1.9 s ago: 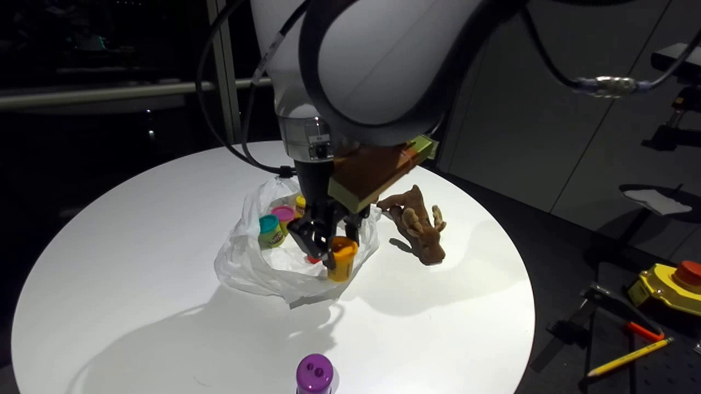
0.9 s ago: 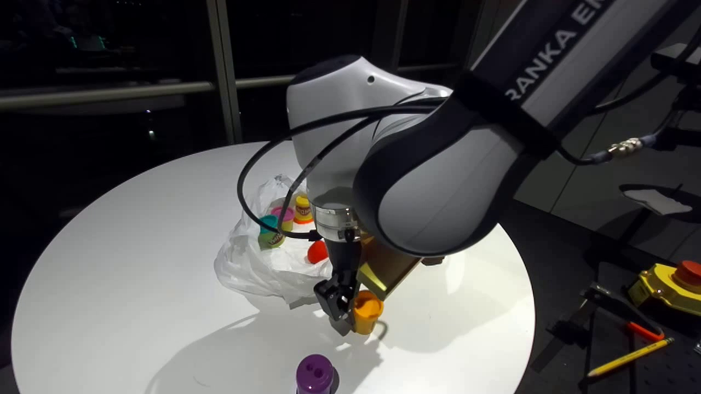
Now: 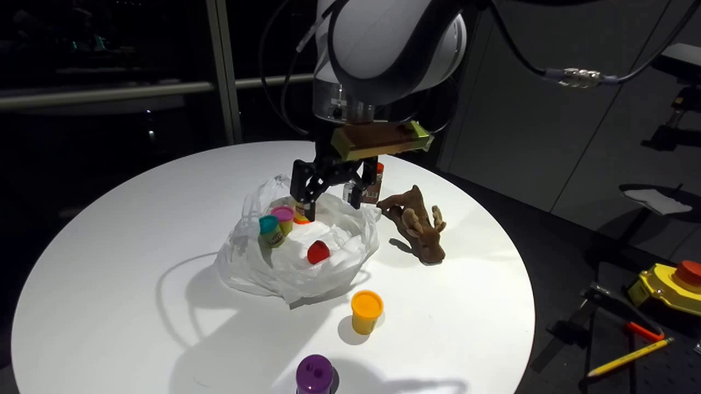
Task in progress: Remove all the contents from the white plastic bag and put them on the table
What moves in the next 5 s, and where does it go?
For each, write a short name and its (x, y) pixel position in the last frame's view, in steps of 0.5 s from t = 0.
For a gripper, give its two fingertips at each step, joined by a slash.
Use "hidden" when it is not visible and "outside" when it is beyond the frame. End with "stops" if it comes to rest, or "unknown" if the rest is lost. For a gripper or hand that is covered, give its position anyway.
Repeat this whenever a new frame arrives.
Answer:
red toy strawberry: (318, 252) (318, 252) (318, 252) (318, 252) (319, 251) (318, 212) (364, 205) (389, 220) (403, 240) (417, 259) (421, 265)
gripper: (354, 207)/(313, 219) (344, 224)/(306, 237) (337, 238)/(300, 254) (338, 241)/(304, 260) (328, 246)/(308, 258) (322, 210)/(303, 217) (374, 195)/(354, 201) (410, 229)/(391, 237) (430, 239)/(411, 250) (427, 218)/(395, 236) (369, 187)/(330, 197)

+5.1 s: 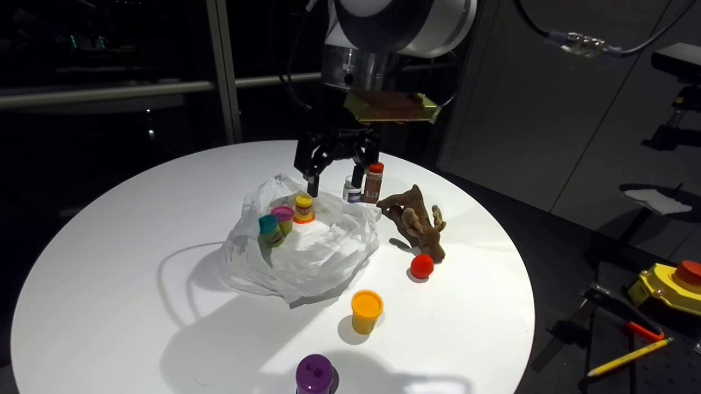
Play-Doh tub with teal lid: (271, 231) (271, 231) (271, 231) (271, 231) (270, 231) (270, 231) (268, 227) (266, 221) (271, 200) (309, 201) (377, 243)
Play-Doh tub with pink lid: (283, 221) hidden (283, 221) (283, 221) (283, 221) (283, 221) (285, 218) (290, 216) (303, 226) stops
gripper: (355, 187)/(315, 196) (335, 217)/(299, 233) (306, 217)/(273, 238) (297, 209)/(268, 233) (290, 210)/(263, 237) (281, 214)/(256, 241) (273, 217)/(259, 235) (273, 207)/(259, 224) (277, 187)/(260, 201) (312, 179)/(292, 191) (392, 232)/(373, 245)

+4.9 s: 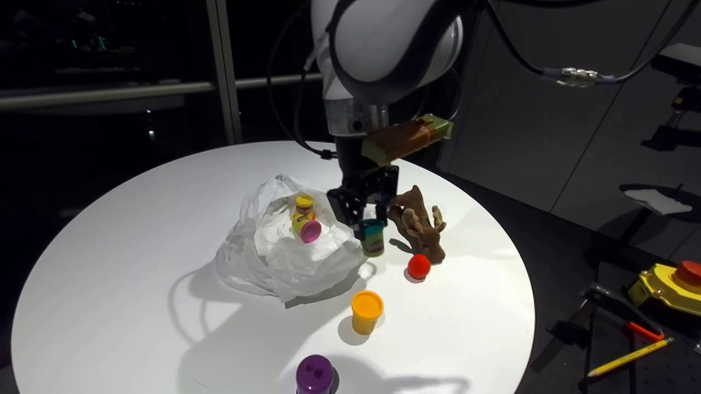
Play-Doh tub with teal lid: (371, 238) (416, 281) (409, 290) (411, 301) stops
Play-Doh tub with pink lid: (307, 228) (307, 228) (307, 228) (307, 228) (307, 228) (307, 228) (307, 228) (307, 228) (308, 228) (305, 216) (310, 202)
gripper: (380, 223)/(360, 236) (428, 267)/(412, 283) (415, 275)/(401, 294) (421, 259)/(393, 287) (378, 197)/(338, 209) (341, 206)/(304, 221) (328, 212)/(297, 232) (324, 212)/(294, 231) (319, 218)/(298, 232) (315, 220)/(302, 229) (312, 191)/(298, 198)

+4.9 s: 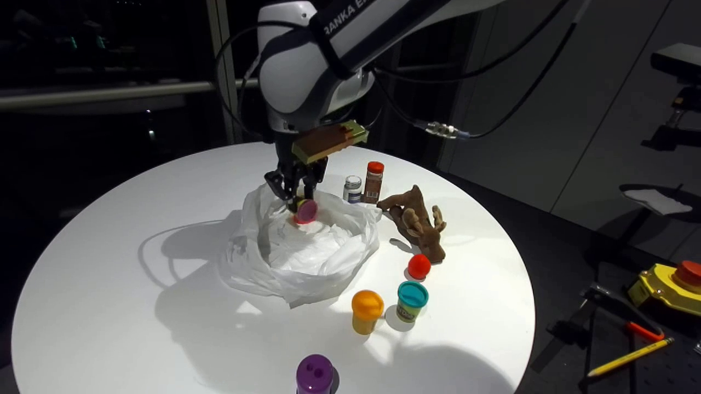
Play-Doh tub with pink lid: (302, 208) (330, 185) (393, 231) (429, 248) (446, 243) (461, 233) (478, 222) (493, 238) (479, 249) (459, 245) (458, 247)
gripper: (309, 202)/(296, 210) (338, 177)/(322, 184) (394, 209)/(374, 217) (469, 293)/(442, 300) (488, 342)/(455, 339) (473, 227)/(451, 224) (488, 211)/(467, 211) (504, 232)/(487, 238) (487, 246)/(471, 254) (465, 236)/(450, 244) (465, 236)/(450, 244)

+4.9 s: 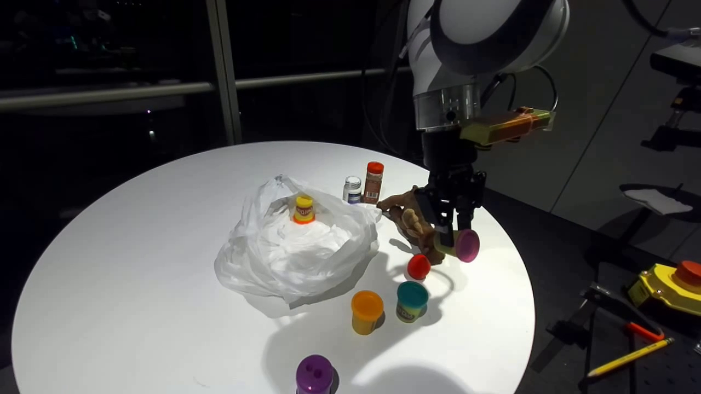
Play-Doh tub with pink lid: (458, 244) (463, 265) (468, 286) (471, 293) stops
gripper: (465, 236)/(450, 244) (477, 245)/(461, 254) (481, 274)/(467, 283) (475, 281)/(455, 293) (461, 247)/(424, 265) (411, 218)/(371, 233) (369, 212)/(329, 225) (347, 209)/(310, 220) (343, 207)/(306, 212) (330, 206)/(291, 210) (325, 227)/(287, 233)

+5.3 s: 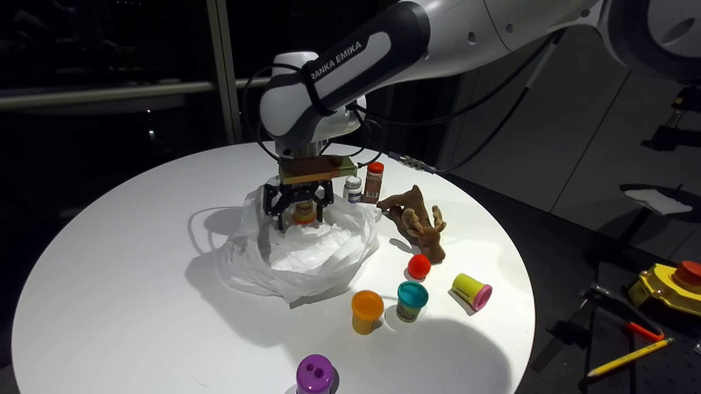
yellow Play-Doh tub with orange lid: (303, 209) (303, 209) (303, 209) (301, 209) (300, 209) (313, 199) (349, 230) (345, 278) (305, 304) (249, 331) (242, 344)
gripper: (319, 221)/(283, 229) (320, 210)/(285, 219) (315, 212)/(297, 217) (316, 208)/(300, 213) (311, 211)/(294, 216) (326, 199)/(307, 205) (364, 229)/(343, 239) (362, 275)/(339, 291) (321, 303)/(297, 321) (266, 324)/(239, 344) (258, 333)/(222, 362)

